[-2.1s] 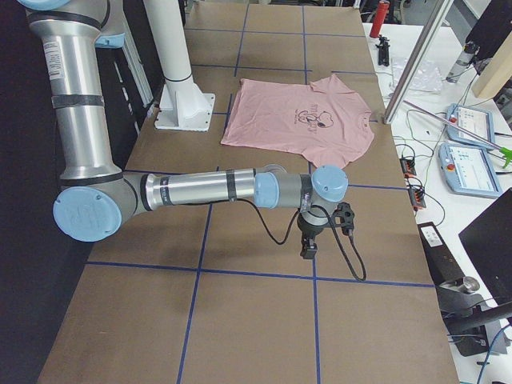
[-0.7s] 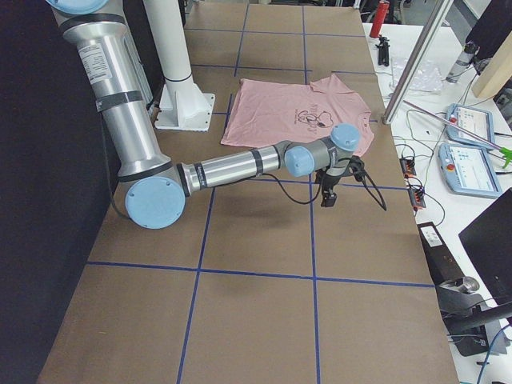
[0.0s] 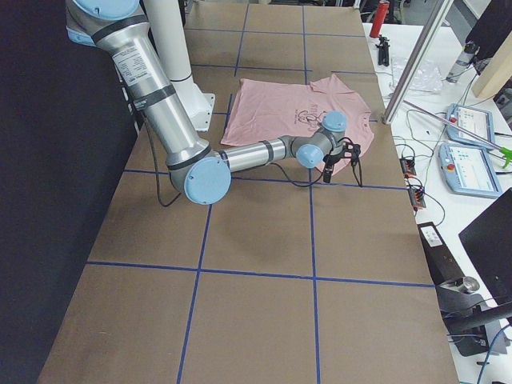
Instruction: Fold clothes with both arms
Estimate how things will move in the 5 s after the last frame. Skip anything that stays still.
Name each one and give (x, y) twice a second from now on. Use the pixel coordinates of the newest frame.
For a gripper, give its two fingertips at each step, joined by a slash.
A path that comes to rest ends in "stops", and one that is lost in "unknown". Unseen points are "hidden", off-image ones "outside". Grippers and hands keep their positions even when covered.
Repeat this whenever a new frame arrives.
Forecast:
robot's left gripper: outside outside outside outside outside outside (305, 9)/(304, 12) (314, 44)/(316, 48) (326, 69)/(330, 76) (336, 68)/(339, 75) (335, 70)/(337, 76)
robot's right gripper: (330, 164)/(327, 181) (332, 168)/(326, 181) (332, 171)/(328, 178) (330, 163)/(330, 164) (332, 138)/(331, 138) (335, 130)/(332, 134) (332, 113)/(325, 128) (323, 121)/(316, 138) (316, 131)/(310, 149) (311, 130)/(306, 148) (310, 129)/(304, 148)

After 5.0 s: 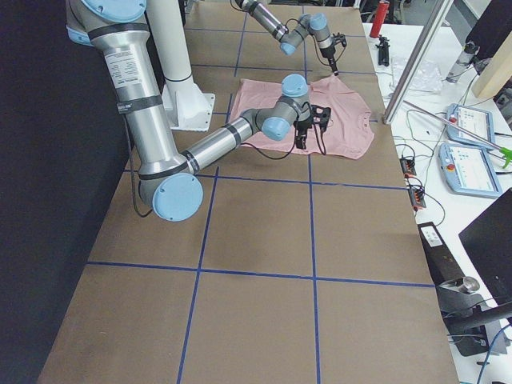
robot's left gripper: (335, 70)/(337, 76) (333, 72)/(335, 79) (333, 75)/(334, 80) (335, 77)/(335, 77) (337, 78)/(337, 78) (337, 94)/(337, 94) (338, 93)/(341, 96) (312, 87)/(314, 89) (296, 84)/(297, 86) (294, 84)/(296, 86) (297, 81)/(299, 83)
robot's right gripper: (310, 129)/(304, 148) (310, 129)/(304, 148) (310, 130)/(304, 149) (309, 135)/(303, 153) (309, 137)/(303, 155) (309, 138)/(303, 156) (309, 139)/(303, 157) (295, 116)/(289, 134) (254, 108)/(245, 123) (237, 123)/(226, 134) (230, 133)/(221, 141)

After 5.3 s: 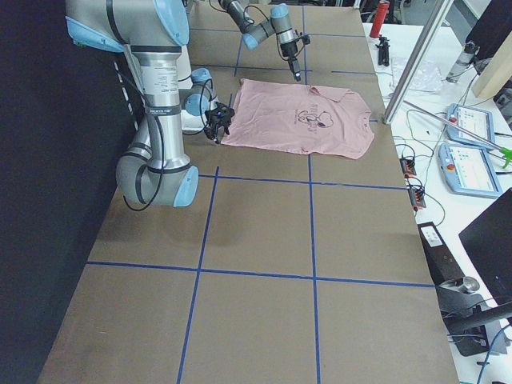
robot's left gripper: (297, 81)/(299, 82) (297, 80)/(299, 82) (298, 79)/(300, 81) (295, 77)/(298, 79) (263, 74)/(266, 77) (244, 74)/(247, 78) (241, 78)/(244, 82) (241, 79)/(244, 83) stops
robot's right gripper: (228, 135)/(218, 143) (226, 137)/(217, 145) (224, 141)/(222, 143) (230, 135)/(229, 135) (230, 127)/(229, 127) stops

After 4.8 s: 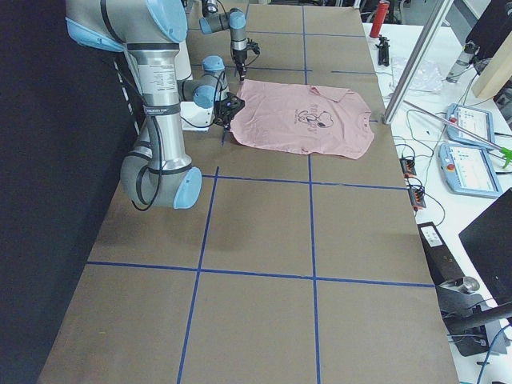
pink t-shirt: (299, 118) (299, 118) (299, 118) (299, 118) (298, 118) (279, 115) (287, 116) (298, 117) (305, 117) (309, 115) (312, 115)
robot's left gripper: (243, 82)/(243, 82) (242, 80)/(244, 83) (241, 80)/(243, 83) (242, 82)/(242, 82) (239, 77)/(239, 77) (219, 72)/(219, 72) (243, 67)/(243, 67) (284, 64)/(284, 64) (306, 63)/(306, 63) (321, 74)/(321, 74) (328, 75)/(328, 75)
robot's right gripper: (229, 130)/(229, 130) (229, 130)/(229, 130) (229, 131)/(229, 131) (229, 131)/(229, 131) (227, 131)/(227, 131) (208, 131)/(208, 131) (232, 126)/(232, 126) (282, 120)/(282, 120) (320, 134)/(320, 134) (338, 140)/(338, 140) (341, 144)/(340, 144)

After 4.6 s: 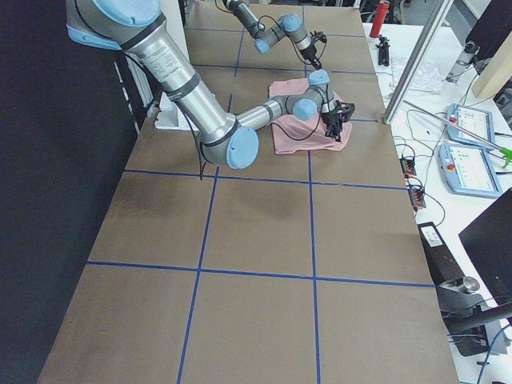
pink t-shirt: (310, 115) (312, 115) (314, 114) (314, 114) (314, 114) (314, 114) (314, 114) (314, 114) (304, 118) (293, 123) (281, 127)
robot's right gripper: (339, 141)/(339, 141) (341, 144)/(340, 144) (339, 142)/(339, 143) (342, 133)/(339, 139) (317, 129)/(312, 138) (291, 138)/(285, 147) (289, 142)/(282, 151) (286, 147)/(286, 148) (285, 145)/(284, 145) (261, 147)/(261, 147) (219, 134)/(218, 134)

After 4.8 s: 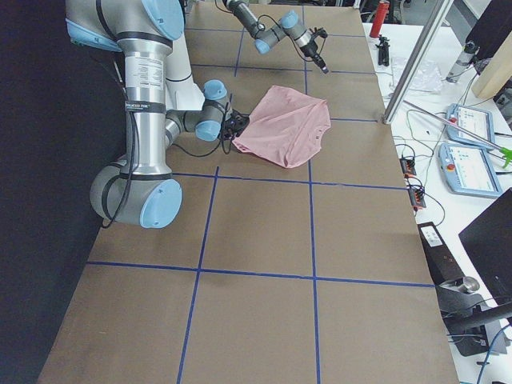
pink t-shirt: (286, 126) (270, 130) (254, 133) (254, 133) (254, 133) (254, 133) (254, 133) (254, 133) (255, 132) (258, 130) (261, 128)
robot's left gripper: (325, 73)/(327, 74) (316, 77)/(317, 78) (297, 78)/(299, 78) (270, 82)/(274, 85) (258, 85)/(262, 90) (256, 89)/(260, 94) (256, 90)/(260, 95) (258, 92)/(259, 95) (258, 93)/(259, 94) (259, 93)/(259, 93) (262, 91)/(262, 92)
robot's right gripper: (232, 138)/(232, 138) (196, 130)/(194, 131) (216, 129)/(207, 139) (255, 127)/(244, 143) (264, 129)/(255, 145) (266, 130)/(256, 146) stops

